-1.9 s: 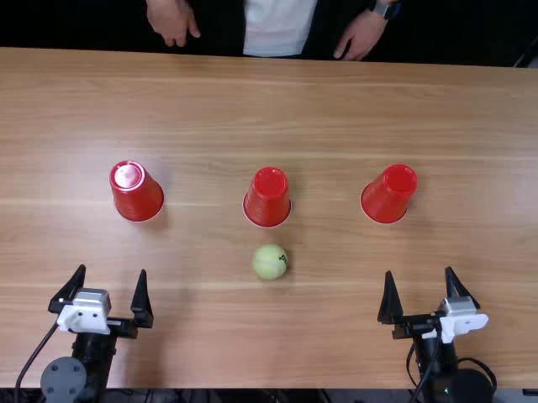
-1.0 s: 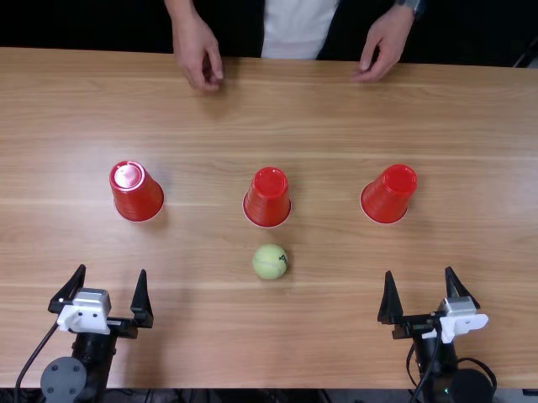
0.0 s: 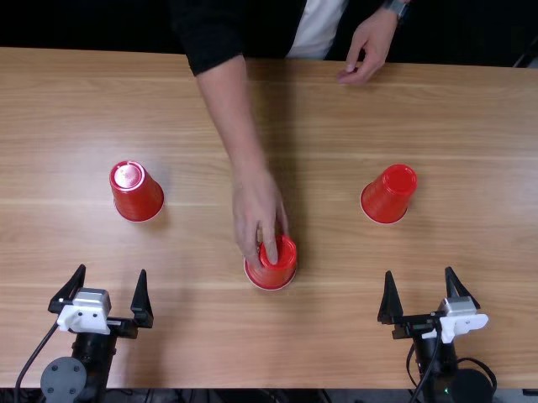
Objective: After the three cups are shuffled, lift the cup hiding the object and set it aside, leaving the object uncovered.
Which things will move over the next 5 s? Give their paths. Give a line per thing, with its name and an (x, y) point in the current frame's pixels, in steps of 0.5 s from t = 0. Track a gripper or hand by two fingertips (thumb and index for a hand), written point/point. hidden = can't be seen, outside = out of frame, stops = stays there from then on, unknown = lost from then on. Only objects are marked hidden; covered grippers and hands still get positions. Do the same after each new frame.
red plastic cup: (272, 263) (268, 216) (265, 204) (295, 214) (358, 201) (370, 194) (370, 194) (301, 175) (221, 153) (175, 183) (156, 197)
red plastic cup: (388, 195) (388, 195) (388, 195) (345, 174) (277, 191) (267, 202) stops
red plastic cup: (136, 192) (136, 192) (136, 192) (136, 192) (136, 192) (136, 192) (136, 192) (211, 216) (297, 244) (365, 218) (385, 202)
hand on the left: (285, 234)/(273, 261) (276, 185)/(266, 208) (268, 159)/(263, 185) (295, 168)/(297, 194) (359, 166)/(365, 188) (358, 148)/(367, 163) (170, 140)/(159, 170) (216, 168)/(209, 198) (301, 202)/(303, 229) (370, 180)/(377, 204) (392, 165)/(399, 188)
hand on the right: (349, 70)/(339, 79) (352, 73)/(344, 81) (376, 124)/(383, 148) (348, 128)/(352, 155) (278, 139)/(279, 171) (286, 131)/(290, 161) (357, 146)/(373, 176) (304, 125)/(310, 160) (230, 98)/(223, 138) (180, 124)/(173, 168) (161, 138)/(150, 177)

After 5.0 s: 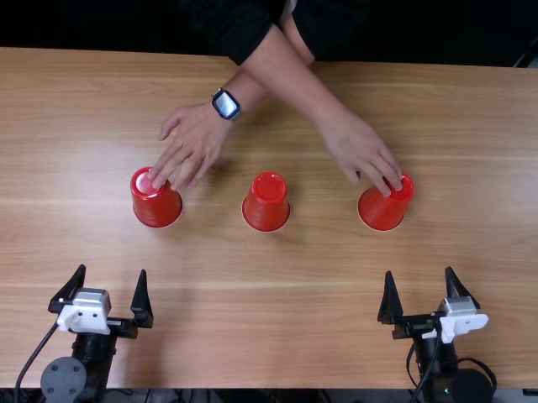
hand on the left: (392, 165)/(399, 188) (195, 125)/(180, 125) (196, 35)/(188, 41) (190, 45)/(185, 47) (186, 50)/(182, 50) (186, 50)/(181, 49) outside outside outside outside (169, 12)/(162, 11)
hand on the right: (161, 138)/(150, 177) (334, 78)/(332, 93) (358, 57)/(364, 60) (360, 58)/(366, 60) (361, 58)/(367, 60) (361, 58)/(367, 60) (359, 58)/(368, 60) (357, 58)/(365, 60) (354, 56)/(362, 59) (332, 43)/(337, 48) (344, 43)/(349, 50)
robot's left gripper: (87, 265)/(144, 270) (87, 265)/(144, 270) (87, 265)/(144, 270) (87, 265)/(144, 270) (87, 265)/(144, 270) (86, 265)/(144, 270) (74, 264)/(136, 270) (55, 257)/(124, 262) (44, 259)/(115, 259) (42, 255)/(114, 254) (43, 232)/(115, 231)
robot's right gripper: (389, 271)/(446, 266) (389, 271)/(446, 266) (389, 271)/(446, 266) (389, 271)/(446, 266) (389, 270)/(447, 265) (390, 270)/(449, 264) (403, 269)/(465, 264) (428, 260)/(502, 254) (425, 241)/(497, 234) (413, 260)/(478, 254) (415, 244)/(480, 238)

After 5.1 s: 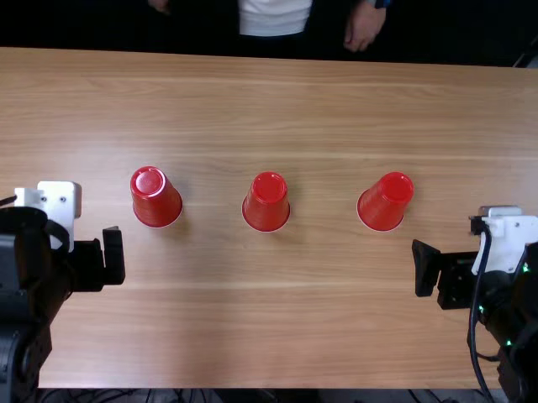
red plastic cup: (156, 197) (156, 197) (156, 197) (156, 197) (156, 197) (156, 197) (156, 197) (156, 197) (153, 190) (129, 172) (74, 177)
hand on the left: (169, 12)/(162, 11) (185, 27)/(177, 23) (149, 34)/(140, 33) (156, 41)/(147, 40) (169, 43)/(160, 42) (148, 42)/(139, 38) (132, 46)/(123, 42) (137, 51)/(127, 50) (137, 51)/(127, 50) (150, 51)/(139, 51) (169, 52)/(159, 52)
hand on the right: (346, 44)/(352, 50) (380, 29)/(386, 33) (325, 45)/(331, 52) (335, 45)/(341, 50) (346, 48)/(352, 52) (327, 51)/(333, 55) (307, 51)/(315, 55) (304, 50)/(317, 52) (305, 54)/(316, 55) (317, 56)/(328, 57) (336, 58)/(346, 59)
robot's left gripper: (44, 229)/(116, 228) (81, 203)/(147, 208) (97, 180)/(158, 184) (113, 177)/(170, 183) (120, 178)/(174, 182) (125, 183)/(177, 184) (128, 184)/(178, 184) (133, 184)/(162, 184) (131, 172)/(162, 172) (94, 158)/(128, 155) (33, 163)/(69, 153)
robot's right gripper: (415, 240)/(480, 234) (412, 228)/(476, 222) (412, 221)/(476, 216) (405, 215)/(466, 211) (404, 208)/(464, 204) stops

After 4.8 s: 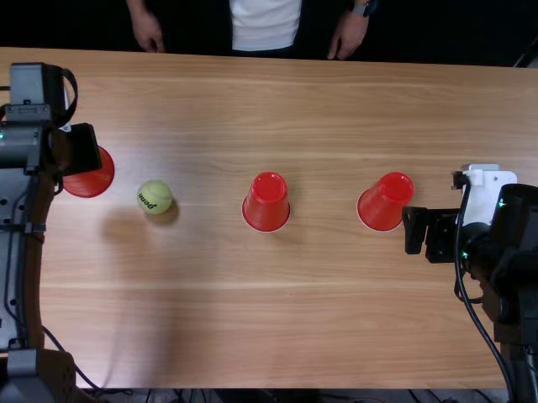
red plastic cup: (84, 167) (62, 192) (70, 213) (75, 231) (78, 234) stops
hand on the left: (162, 52)/(153, 52) (179, 53)/(168, 52) (185, 53)/(175, 53) stops
hand on the right: (330, 58)/(340, 59) (344, 59)/(354, 60) (348, 59)/(358, 60) (349, 59)/(359, 60) (349, 59)/(359, 60) (350, 59)/(360, 60) (351, 59)/(361, 60) stops
robot's left gripper: (49, 157)/(85, 149) (28, 187)/(63, 176) (41, 204)/(73, 195) (37, 209)/(81, 196) (19, 200)/(74, 183) (18, 202)/(85, 184) (46, 267)/(112, 258) (61, 306)/(125, 304) (75, 313)/(135, 317) (87, 275)/(144, 281) (93, 265)/(151, 276)
robot's right gripper: (403, 208)/(464, 204) (403, 208)/(463, 204) (402, 208)/(462, 204) (402, 208)/(462, 204) (402, 208)/(462, 204) (389, 215)/(449, 206) (404, 239)/(470, 230) (414, 292)/(481, 285) (414, 316)/(480, 313) (410, 284)/(474, 282) (402, 268)/(462, 266)

